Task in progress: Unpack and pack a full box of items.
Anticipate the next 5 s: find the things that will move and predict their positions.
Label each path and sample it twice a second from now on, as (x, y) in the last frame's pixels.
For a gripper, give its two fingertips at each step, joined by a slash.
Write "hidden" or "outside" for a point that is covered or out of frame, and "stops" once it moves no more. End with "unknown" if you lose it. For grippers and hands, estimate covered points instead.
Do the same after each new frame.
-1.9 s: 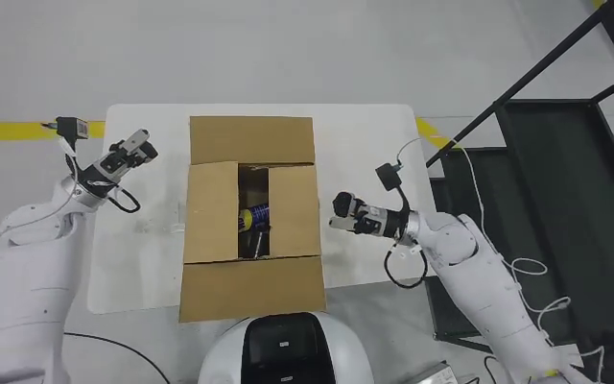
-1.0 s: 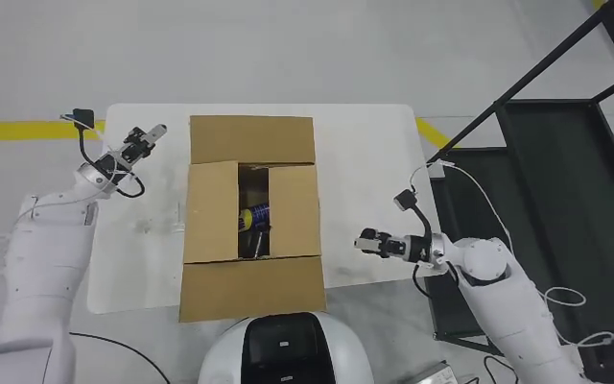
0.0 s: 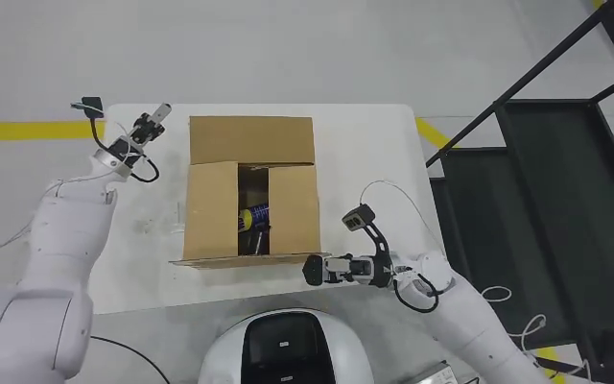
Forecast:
brown cardboard box: (252, 213) (252, 213) (253, 213) (257, 212) (259, 213) (260, 213) stops
strip of clear tape: (178, 217) (178, 217) (180, 216) (185, 210) (188, 207) hidden hidden hidden (189, 205) (189, 205) (194, 207)
robot's left gripper: (160, 117)/(169, 107) (172, 128)/(180, 124) (182, 129)/(191, 123) (199, 118)/(198, 114) (208, 150)/(180, 141) (215, 187)/(194, 180) (218, 201)/(205, 194) (216, 201)/(208, 194) (199, 172)/(168, 163) (191, 213)/(168, 206) (199, 219)/(188, 218)
robot's right gripper: (330, 264)/(302, 269) (315, 240)/(291, 243) (315, 240)/(291, 243) (315, 240)/(291, 243) (315, 240)/(291, 243) (310, 229)/(295, 232) (305, 218)/(294, 219) (310, 203)/(305, 205) stops

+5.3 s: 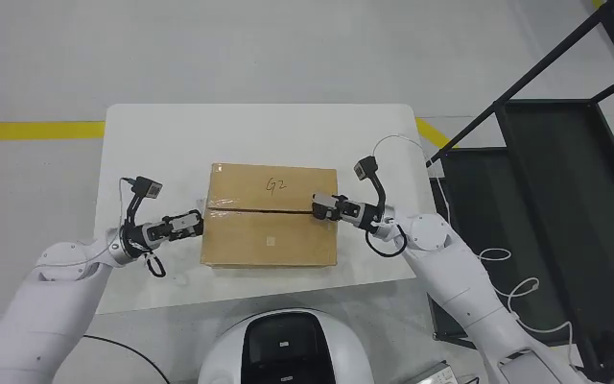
strip of clear tape: (201, 208) (209, 208) (212, 207) (212, 207) (212, 207) (213, 206) (213, 201) (205, 180) (203, 173) (206, 171) (208, 170)
robot's left gripper: (209, 219)/(196, 219) (204, 214)/(184, 208) (189, 218)/(129, 184) (194, 221)/(135, 182) (211, 227)/(161, 188) (215, 222)/(167, 185) (217, 206)/(167, 171) (210, 191)/(154, 161) (211, 189)/(151, 160) (224, 199)/(161, 167) (203, 217)/(135, 187)

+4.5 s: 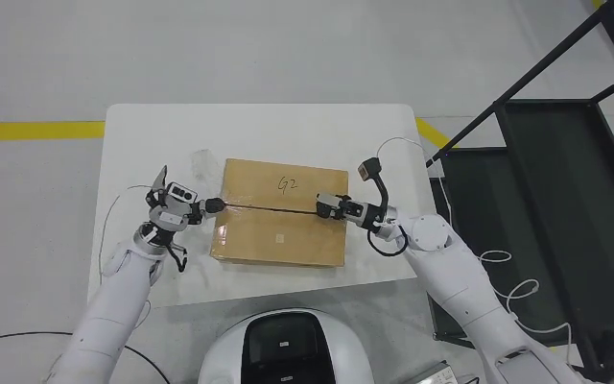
strip of clear tape: (206, 171) (208, 170) (210, 170) (211, 171) (210, 170) (209, 178) (226, 195) (228, 202) (228, 202) (229, 202) (237, 203)
robot's left gripper: (224, 199)/(161, 167) (203, 217)/(135, 187) (205, 207)/(149, 178) (212, 192)/(157, 164) (215, 177)/(155, 152) (212, 185)/(146, 160) (234, 204)/(179, 169) (229, 204)/(163, 176) (195, 196)/(124, 178) (220, 192)/(166, 168) (245, 197)/(200, 172)

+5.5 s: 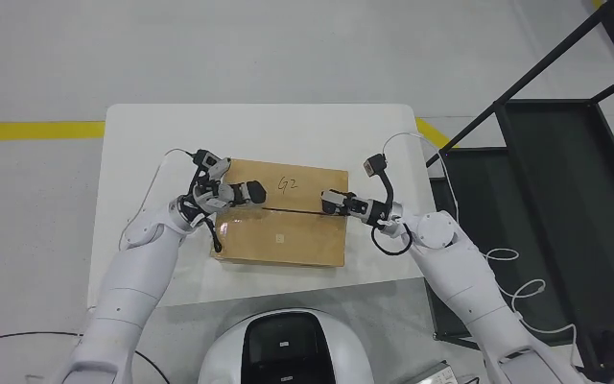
strip of clear tape: (242, 203) (240, 202) (242, 203) (245, 204) (242, 202) (233, 197) (235, 198) (230, 195) (215, 188) (208, 187) (208, 188)
robot's left gripper: (267, 188)/(225, 160) (241, 178)/(183, 158) (226, 194)/(182, 178) (259, 197)/(226, 179) (267, 191)/(226, 176) (222, 183)/(169, 173) (257, 181)/(209, 165) (244, 167)/(193, 159) (210, 141)/(142, 137) (170, 139)/(92, 137) (136, 170)/(55, 171)
robot's right gripper: (324, 194)/(322, 199) (323, 194)/(321, 199) (320, 194)/(320, 199) (328, 195)/(326, 199) (329, 195)/(327, 200) (324, 195)/(323, 200) (325, 204)/(323, 193) (325, 227)/(330, 194) (324, 225)/(331, 193) (316, 235)/(324, 191) (287, 229)/(310, 177)

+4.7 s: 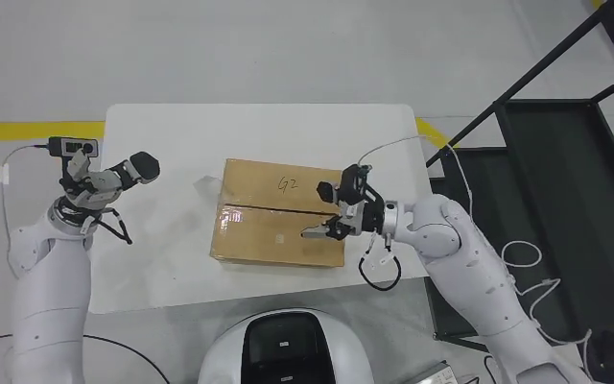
strip of clear tape: (208, 188) (208, 188) (208, 188) (208, 188) (208, 188) (208, 188) (211, 190) (221, 191) (226, 191) (228, 193) (221, 193)
robot's left gripper: (156, 158)/(78, 155) (136, 170)/(54, 171) (96, 166)/(24, 166) (76, 171)/(13, 165) stops
robot's right gripper: (303, 239)/(316, 188) (286, 230)/(309, 177) (267, 231)/(289, 172) (232, 225)/(258, 167) (225, 231)/(250, 172) (210, 221)/(236, 164) (207, 214)/(234, 161) (223, 201)/(257, 150) (249, 204)/(290, 159) (232, 213)/(271, 162) (227, 201)/(261, 155)

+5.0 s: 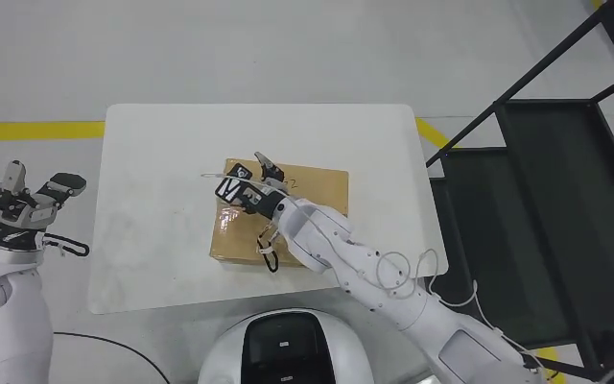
robot's left gripper: (76, 171)/(13, 165) (76, 171)/(13, 165) (76, 171)/(13, 165) (76, 171)/(13, 165) (76, 171)/(13, 165) (76, 171)/(13, 165) (76, 171)/(13, 165) (76, 171)/(13, 165) (106, 188)/(46, 175) (173, 205)/(125, 175) (179, 190)/(120, 159)
robot's right gripper: (227, 201)/(261, 155) (236, 181)/(236, 180) (227, 199)/(245, 172) (218, 219)/(238, 160) (230, 205)/(246, 149) (230, 204)/(244, 148) (226, 198)/(242, 143) (207, 202)/(242, 145) (241, 246)/(262, 179) (271, 250)/(291, 179) (279, 246)/(301, 178)

